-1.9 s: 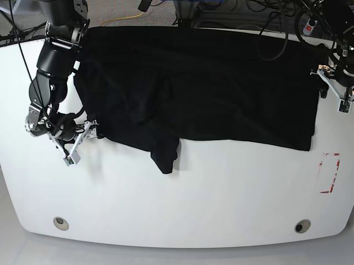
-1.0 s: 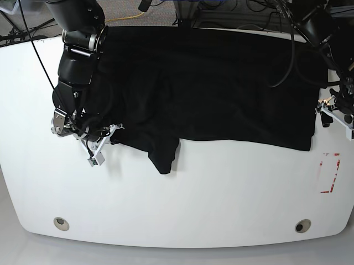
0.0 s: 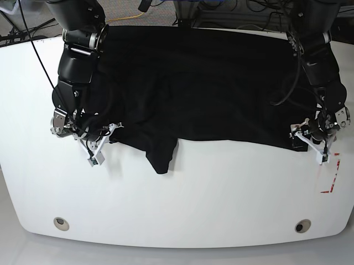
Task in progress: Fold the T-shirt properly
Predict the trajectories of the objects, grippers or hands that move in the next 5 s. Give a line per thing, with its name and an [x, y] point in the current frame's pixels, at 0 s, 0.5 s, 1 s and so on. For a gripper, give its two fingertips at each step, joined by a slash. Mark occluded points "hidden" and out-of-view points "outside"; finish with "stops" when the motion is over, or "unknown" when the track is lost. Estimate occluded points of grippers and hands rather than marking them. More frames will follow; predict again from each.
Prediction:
black T-shirt: [201, 87] [195, 95] [189, 102] [185, 106] [184, 95] [183, 85] [181, 81] [181, 79] [183, 78] [185, 78] [186, 78]
robot's left gripper: [315, 145]/[295, 148] [299, 149]/[298, 149] [300, 158]/[299, 158] [306, 145]/[305, 145] [309, 122]/[308, 122] [308, 96]/[308, 96] [318, 89]/[299, 80] [324, 101]/[303, 92] [316, 82]/[301, 76] [318, 80]/[303, 74] [314, 81]/[300, 74]
robot's right gripper: [117, 139]/[116, 139] [115, 142]/[115, 142] [101, 157]/[100, 157] [84, 160]/[83, 161] [80, 126]/[80, 127] [84, 98]/[83, 98] [94, 88]/[73, 93] [97, 109]/[74, 115] [114, 122]/[94, 124] [138, 122]/[123, 124] [136, 125]/[135, 125]

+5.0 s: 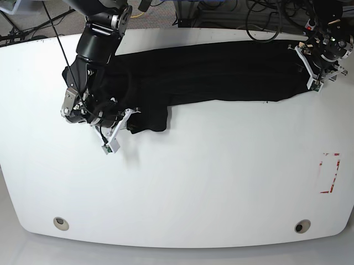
black T-shirt: [186, 78] [185, 78] [184, 77] [187, 80] [188, 80] [189, 81] [190, 81] [190, 81] [191, 84] [181, 86] [170, 86]
robot's left gripper: [314, 81]/[300, 74] [309, 81]/[295, 74] [312, 82]/[298, 74] [314, 101]/[300, 94] [314, 106]/[299, 99] [332, 98]/[313, 96] [329, 82]/[309, 83] [322, 83]/[304, 87] [309, 87]/[306, 87] [288, 99]/[285, 98] [227, 100]/[223, 97]
robot's right gripper: [136, 125]/[135, 125] [102, 118]/[101, 118] [89, 98]/[80, 100] [91, 95]/[67, 100] [123, 87]/[103, 94] [124, 90]/[118, 92] stops

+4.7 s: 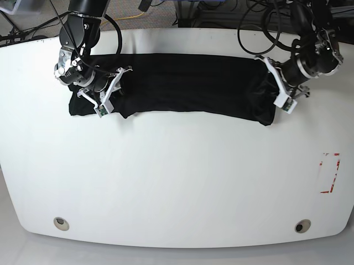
black T-shirt: [173, 86] [168, 86] [163, 86] [159, 86] [158, 86] [158, 86] [157, 86] [157, 85] [159, 91] [168, 102] [185, 104]
robot's left gripper: [257, 98]/[254, 96] [214, 101]/[211, 98] [194, 102]/[182, 91] [193, 125]/[176, 112] [252, 113]/[234, 104] [244, 101]/[229, 90] [232, 91]/[222, 82] [232, 89]/[223, 80] [230, 92]/[220, 84] [216, 100]/[207, 92] [218, 100]/[209, 92]
robot's right gripper: [125, 91]/[119, 93] [125, 91]/[119, 93] [125, 91]/[119, 93] [124, 92]/[118, 94] [134, 102]/[115, 110] [76, 112]/[53, 110] [77, 94]/[62, 88] [95, 97]/[81, 93] [81, 102]/[79, 102] [124, 115]/[121, 116] [175, 115]/[173, 117]

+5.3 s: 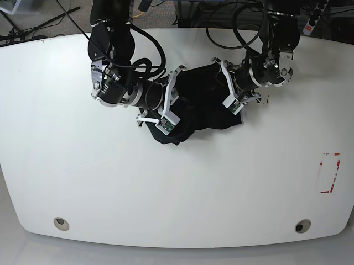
black T-shirt: [191, 103] [189, 103] [188, 102] [188, 102] [187, 103] [185, 108] [182, 112] [176, 116] [175, 117] [182, 118] [194, 117]
robot's left gripper: [219, 100]/[209, 92] [227, 114]/[216, 106] [300, 110]/[287, 105] [296, 111]/[283, 105] [230, 103]/[219, 93] [214, 98]/[204, 88] [240, 112]/[231, 103] [240, 130]/[229, 119] [201, 107]/[191, 96] [220, 115]/[212, 107] [243, 140]/[234, 133]
robot's right gripper: [192, 108]/[189, 110] [204, 101]/[186, 120] [231, 79]/[218, 100] [223, 92]/[208, 114] [174, 132]/[157, 143] [167, 138]/[162, 141] [152, 141]/[146, 144] [143, 153]/[137, 158] [135, 142]/[130, 145] [139, 124]/[133, 127] [158, 99]/[153, 103]

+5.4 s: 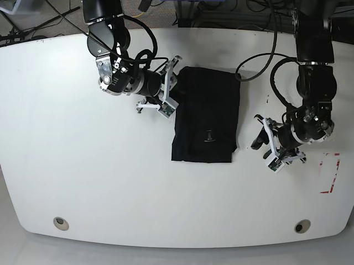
black T-shirt: [206, 115] [206, 115] [206, 115] [223, 122] [299, 117] [342, 99] [344, 89] stops
robot's left gripper: [262, 158]/[252, 150] [226, 141]/[202, 127] [216, 128]/[191, 123] [234, 129]/[210, 123] [315, 125]/[294, 120] outside/[338, 88] outside/[337, 114] [300, 143]/[277, 140] [280, 96]/[256, 94] [273, 15]/[250, 12] outside
robot's right gripper: [186, 93]/[182, 98] [178, 93]/[173, 99] [131, 114]/[125, 117] [114, 112]/[108, 115] [111, 115]/[104, 118] [112, 117]/[106, 120] [112, 119]/[105, 122] [108, 129]/[101, 132] [101, 94]/[94, 95] [97, 22]/[91, 23] outside

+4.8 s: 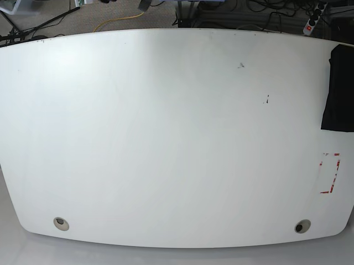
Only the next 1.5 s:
robot's left gripper: outside outside [267, 8]/[249, 9] [258, 8]/[241, 6]
robot's right gripper: outside outside [137, 0]/[132, 1] [139, 6]/[134, 6]

